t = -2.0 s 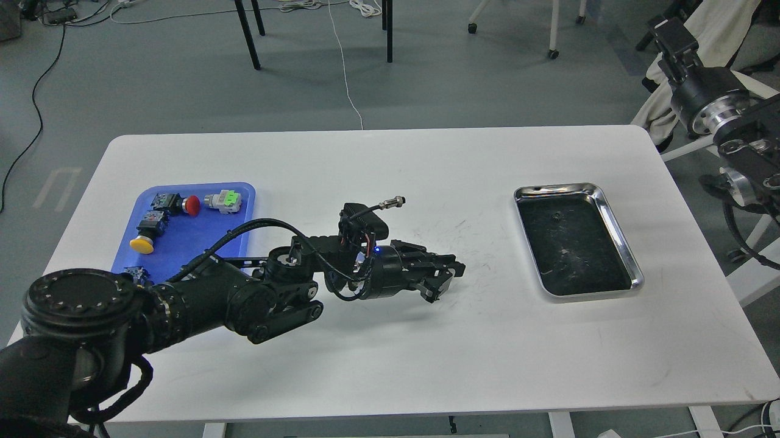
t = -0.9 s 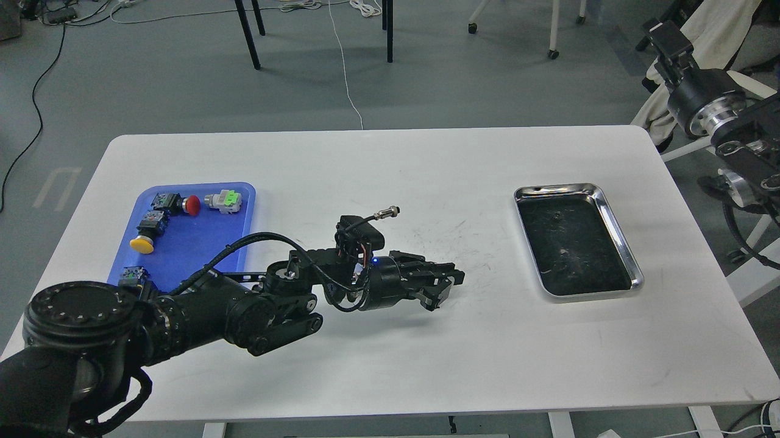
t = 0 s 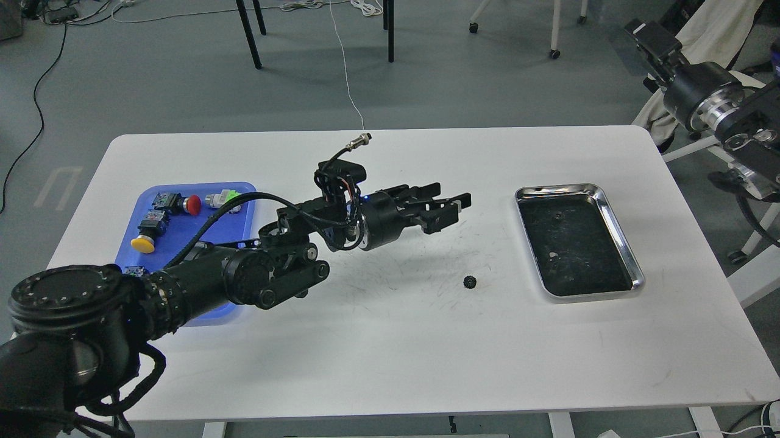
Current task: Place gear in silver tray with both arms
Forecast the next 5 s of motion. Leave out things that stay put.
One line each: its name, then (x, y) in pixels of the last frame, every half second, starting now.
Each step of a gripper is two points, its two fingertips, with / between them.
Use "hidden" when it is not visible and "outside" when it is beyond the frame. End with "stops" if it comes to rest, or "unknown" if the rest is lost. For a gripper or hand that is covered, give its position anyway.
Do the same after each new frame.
robot's left gripper: (471, 214)/(442, 202) (366, 51)/(338, 68) outside/(201, 36) (126, 40)/(144, 92) (93, 45)/(132, 95) (76, 55)/(122, 100) (73, 54)/(119, 99) (67, 53)/(115, 99) stops
robot's right gripper: (636, 29)/(651, 63) (577, 13)/(600, 43) (491, 109)/(525, 107) (472, 194)/(501, 163) (452, 251)/(471, 209) (453, 280)/(464, 238) (468, 290)/(479, 254) (463, 296)/(472, 262) (463, 296)/(468, 268) stops

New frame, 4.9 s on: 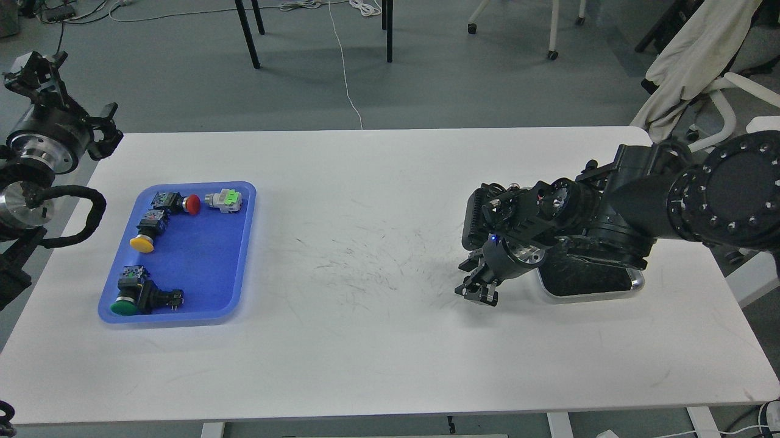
small black gear: (469, 282) (469, 282) (468, 282) (466, 282) (478, 254) (547, 235) (584, 241) (587, 250) (585, 247) (572, 254) (572, 254)
robot's left gripper: (65, 58)/(112, 103) (64, 60)/(111, 105) (60, 61)/(107, 106) (58, 62)/(105, 107) (58, 62)/(105, 107) (60, 69)/(107, 114) (62, 72)/(108, 116) (59, 74)/(105, 118) (62, 76)/(107, 120) stops
robot's right gripper: (465, 294)/(469, 273) (467, 292)/(470, 270) (475, 291)/(477, 276) (473, 291)/(474, 283) (474, 264)/(474, 263) (551, 215)/(551, 214) (588, 244)/(589, 243) (586, 252)/(590, 246) (585, 253)/(594, 241) (567, 247)/(589, 220) (538, 118)/(577, 113)

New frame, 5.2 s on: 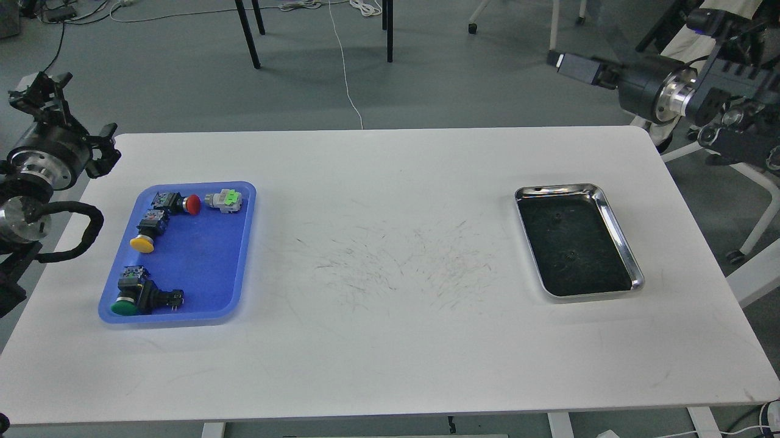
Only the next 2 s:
robot's left gripper: (68, 79)/(112, 123) (90, 65)/(133, 111) (125, 46)/(167, 93) (137, 33)/(182, 80) (141, 38)/(183, 84)
robot's right gripper: (551, 70)/(590, 76) outside outside outside/(664, 40) (654, 12)/(619, 66)

